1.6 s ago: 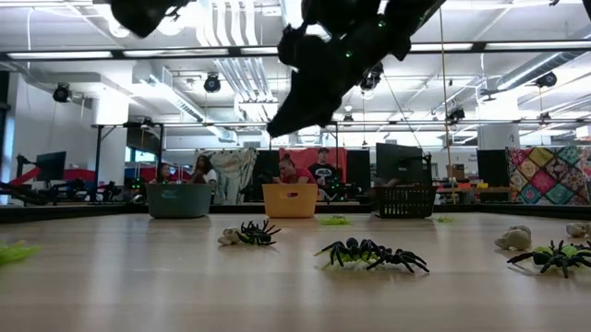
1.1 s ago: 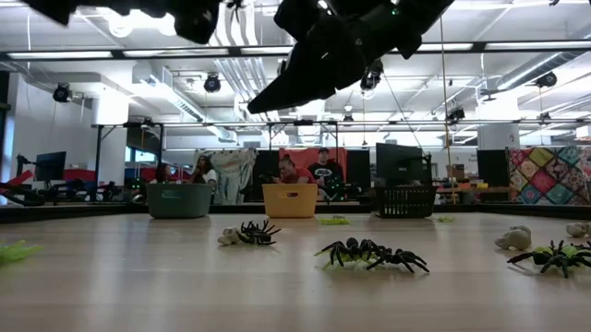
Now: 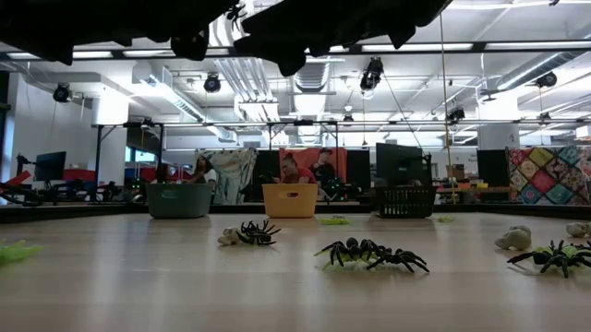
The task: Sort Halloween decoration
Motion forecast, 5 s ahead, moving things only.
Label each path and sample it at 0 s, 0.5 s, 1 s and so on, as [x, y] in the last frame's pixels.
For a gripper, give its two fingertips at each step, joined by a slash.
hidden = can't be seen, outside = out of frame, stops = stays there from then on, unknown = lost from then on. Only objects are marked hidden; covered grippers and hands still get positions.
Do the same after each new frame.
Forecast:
robot's left gripper: outside outside outside outside [244, 13]/[237, 2] [231, 60]/[230, 53] [235, 77]/[233, 72] [235, 77]/[234, 72] [235, 77]/[234, 72] [264, 89]/[264, 87] [312, 131]/[313, 133]
robot's right gripper: [244, 26]/[235, 44] [241, 8]/[231, 26] [236, 8]/[231, 16] [233, 10]/[233, 11] [239, 39]/[239, 39] [290, 137]/[290, 137] [298, 152]/[301, 153] [300, 143]/[303, 144] [324, 108]/[326, 111] [363, 97]/[363, 101] [375, 110]/[374, 114]

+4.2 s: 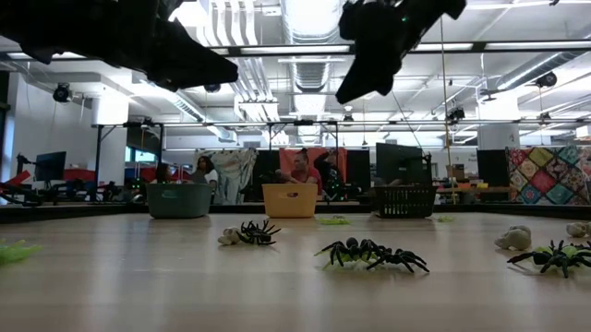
green toy spider: [333, 220] [333, 220] [334, 220] [334, 220] [335, 220] [336, 220] [337, 220] [338, 220] [355, 220] [371, 219] [371, 219]
robot's left gripper: [237, 78]/[236, 72] [290, 103]/[291, 101] [325, 143]/[327, 146] [325, 204]/[327, 212] [321, 214]/[323, 221] [322, 216]/[323, 222] [322, 216]/[323, 221] [321, 219]/[321, 221] [321, 220]/[321, 221] [321, 219]/[321, 220] [313, 197]/[313, 198]
robot's right gripper: [339, 99]/[340, 102] [372, 103]/[371, 107] [370, 107]/[370, 110] [369, 107]/[368, 111] [366, 116]/[366, 119] [366, 117]/[366, 121] [366, 117]/[366, 121] [366, 117]/[366, 121] [366, 117]/[366, 120] [368, 135]/[372, 139] [373, 189]/[378, 190]

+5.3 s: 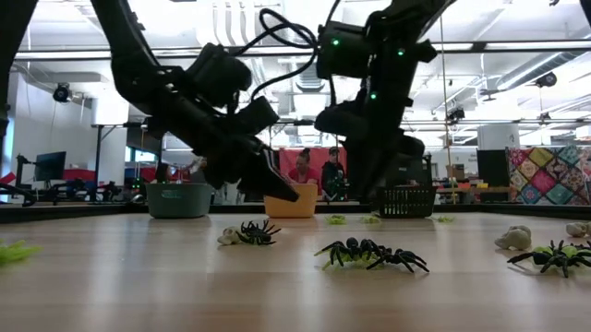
green toy spider: [371, 219] [371, 219] [371, 219] [373, 219] [373, 219] [374, 219] [374, 219] [374, 219] [364, 221] [358, 221] [358, 221]
robot's left gripper: [295, 197]/[295, 198] [286, 190]/[285, 190] [286, 188]/[286, 189] [287, 188]/[286, 189] [287, 188]/[286, 189] [288, 186]/[288, 186] [297, 169]/[297, 170] [302, 161]/[301, 161] [303, 158]/[302, 158] [319, 161]/[319, 161] [353, 204]/[354, 205]
robot's right gripper: [356, 197]/[363, 197] [360, 210]/[373, 209] [366, 226]/[379, 223] [368, 225]/[375, 224] [371, 222]/[375, 221] [364, 199]/[368, 199] [368, 195]/[371, 195] [371, 211]/[374, 211] [357, 217]/[360, 217] [362, 175]/[365, 178] [402, 183]/[405, 186]

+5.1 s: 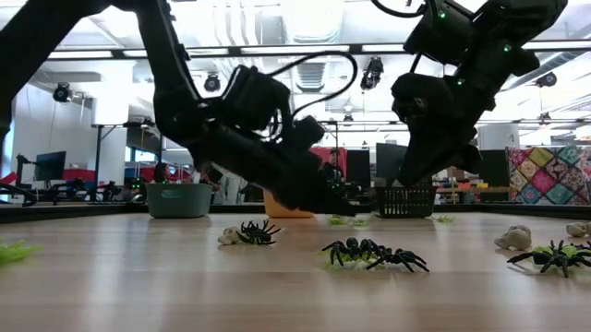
green toy spider: [358, 221] [368, 222] [377, 222] stops
robot's left gripper: [353, 212]/[354, 213] [349, 225]/[350, 226] [345, 229]/[347, 230] [349, 223]/[350, 224] [358, 215]/[359, 216] [336, 170]/[336, 171] [326, 214]/[326, 215] [325, 221]/[325, 222] [334, 212]/[334, 213] [328, 215]/[328, 216] [330, 227]/[330, 228]
robot's right gripper: [401, 183]/[404, 186] [380, 201]/[389, 208] [364, 204]/[381, 216] [388, 205]/[389, 216] [400, 214]/[399, 218] [377, 208]/[378, 211] [350, 184]/[365, 203] [341, 199]/[356, 214] [339, 211]/[354, 224] stops

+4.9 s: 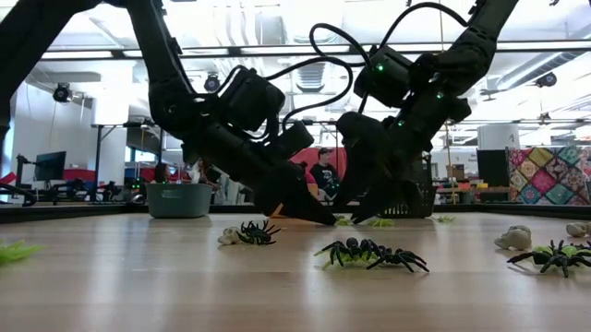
green toy spider: [342, 220] [341, 220] [341, 219] [340, 219] [336, 217] [340, 172] [378, 169] [396, 184] hidden hidden hidden
robot's left gripper: [330, 227]/[330, 228] [329, 228]/[330, 229] [329, 229]/[329, 230] [329, 228]/[330, 229] [312, 220]/[311, 221] [286, 151]/[286, 150] [273, 118]/[273, 117] [274, 133]/[274, 132] [277, 125]/[277, 124] [275, 127]/[275, 126] [257, 63]/[257, 61]
robot's right gripper: [338, 210]/[353, 224] [339, 212]/[348, 220] [342, 215]/[349, 221] [344, 216]/[347, 219] [345, 214]/[345, 214] [341, 157]/[341, 157] [398, 174]/[398, 174] [401, 179]/[401, 179] [400, 181]/[400, 181] [383, 162]/[390, 164] [334, 125]/[338, 130]

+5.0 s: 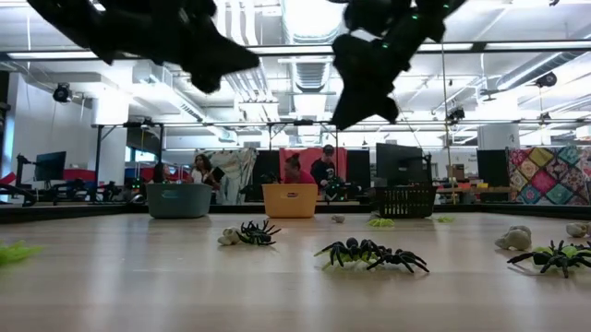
small toy skull: [338, 219] [338, 219] [338, 219] [338, 219] [337, 219] hidden hidden [283, 212] [289, 218] [293, 222] [293, 222]
robot's left gripper: [257, 63]/[257, 61] [230, 37]/[229, 34] [233, 53]/[232, 50] [234, 54]/[233, 51] [234, 54]/[233, 52] [237, 56]/[236, 53] [237, 56]/[237, 53] [226, 54]/[225, 52] [223, 86]/[222, 84] [233, 85]/[233, 83] [239, 84]/[238, 82]
robot's right gripper: [334, 125]/[338, 130] [337, 164]/[340, 166] [336, 189]/[340, 190] [334, 205]/[339, 204] [335, 223]/[339, 222] [335, 224]/[335, 224] [325, 182]/[325, 182] [288, 163]/[288, 163] [263, 179]/[263, 179] [283, 193]/[282, 193] [295, 222]/[291, 219]

